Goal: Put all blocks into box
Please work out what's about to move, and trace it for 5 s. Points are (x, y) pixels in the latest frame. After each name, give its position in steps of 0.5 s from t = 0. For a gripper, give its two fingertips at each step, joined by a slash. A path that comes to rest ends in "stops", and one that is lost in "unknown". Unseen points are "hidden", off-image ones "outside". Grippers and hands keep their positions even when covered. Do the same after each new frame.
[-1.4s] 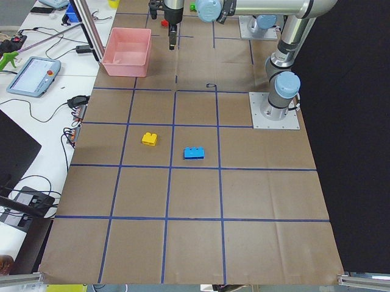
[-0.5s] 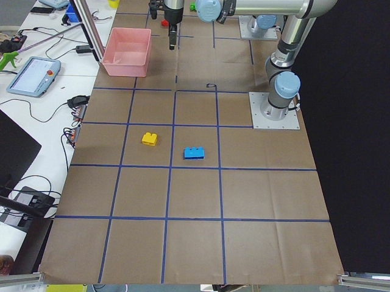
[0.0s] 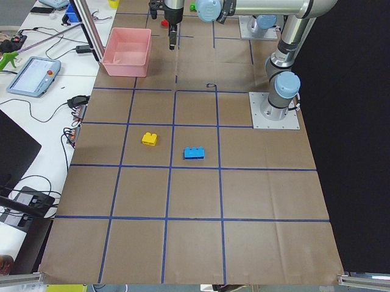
robot's left gripper: (172, 49)/(171, 36) (171, 49)/(171, 36) (168, 57)/(167, 44) (171, 101)/(170, 85) (187, 133)/(187, 115) (191, 145)/(191, 128) (191, 154)/(191, 137) (189, 159)/(189, 143) (189, 162)/(188, 146) stops
robot's right gripper: outside outside outside outside outside outside outside outside (189, 1)/outside (189, 7)/(191, 1) (192, 10)/(193, 4)

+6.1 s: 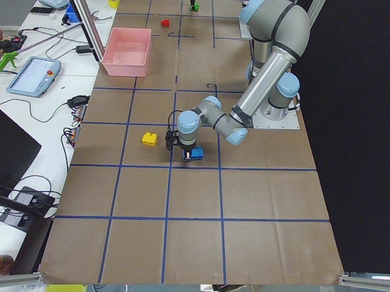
blue block: (193, 153) (177, 122) (162, 95) (152, 76) (142, 57) (132, 43) (127, 49) (128, 57) stops
robot's left gripper: (188, 159)/(187, 148) (171, 138)/(173, 128) (152, 91)/(157, 81) (143, 63)/(151, 55) (137, 49)/(144, 43) (124, 46)/(130, 40) (119, 54)/(124, 47) (121, 53)/(127, 43) (124, 45)/(130, 33) (131, 57)/(134, 43) (137, 95)/(139, 79)
robot's right gripper: (194, 10)/(195, 4) (195, 11)/(195, 5) (195, 11)/(195, 6) (194, 7)/(195, 3) outside outside outside outside outside (136, 11)/(137, 11) (126, 29)/(128, 29)

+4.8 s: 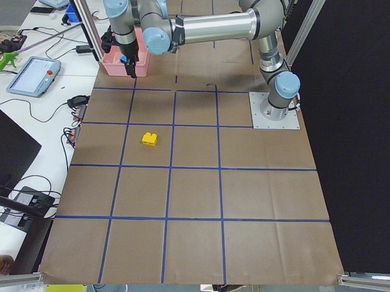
yellow block: (149, 139) (149, 139) (149, 139) (149, 139) (149, 139) (149, 139) (149, 139) (150, 139) (147, 130) (144, 120) (141, 107)
robot's left gripper: (134, 76)/(137, 61) (137, 109)/(140, 93) (140, 128)/(144, 112) (148, 137)/(155, 123) (148, 141)/(156, 127) (145, 142)/(153, 129) (145, 144)/(152, 131) (147, 143)/(152, 134) (146, 141)/(151, 132) (142, 128)/(147, 119) (132, 100)/(138, 92)
robot's right gripper: (127, 20)/(129, 19) (127, 35)/(129, 34) (127, 32)/(130, 30) (136, 16)/(137, 12) (148, 5)/outside (162, 15)/(161, 6) (170, 22)/(169, 14) (170, 24)/(170, 17) (170, 27)/(170, 20) stops

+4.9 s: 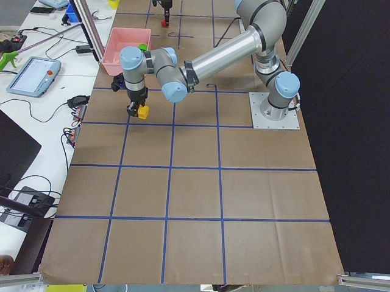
yellow block: (141, 111) (136, 78) (130, 45) (133, 51) (137, 58) (140, 62) stops
red block: (165, 23) hidden hidden hidden (162, 12) hidden hidden hidden hidden (133, 33) (133, 43)
robot's left gripper: (133, 105)/(139, 97) (127, 74)/(132, 66) (126, 48)/(129, 40) (126, 50)/(128, 42) (125, 53)/(127, 42) (128, 48)/(130, 36) (151, 43)/(152, 32) (174, 50)/(176, 38) (179, 49)/(181, 37) (179, 48)/(181, 36) (177, 53)/(179, 40)
robot's right gripper: (168, 26)/(168, 21) (168, 27)/(168, 21) (168, 27)/(168, 24) (167, 25)/(167, 22) (164, 16)/(165, 14) (160, 12)/(161, 10) (151, 10)/(153, 10) (139, 23)/(141, 23) (134, 30)/(136, 30) (128, 29)/(131, 29) (128, 26)/(132, 27)

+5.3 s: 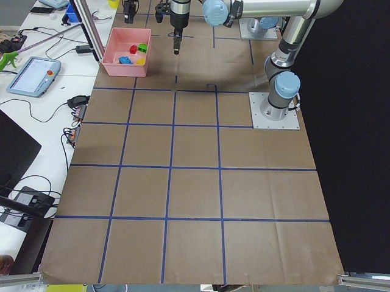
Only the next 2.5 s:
robot's right gripper: (129, 20)/(133, 20) outside outside outside stops

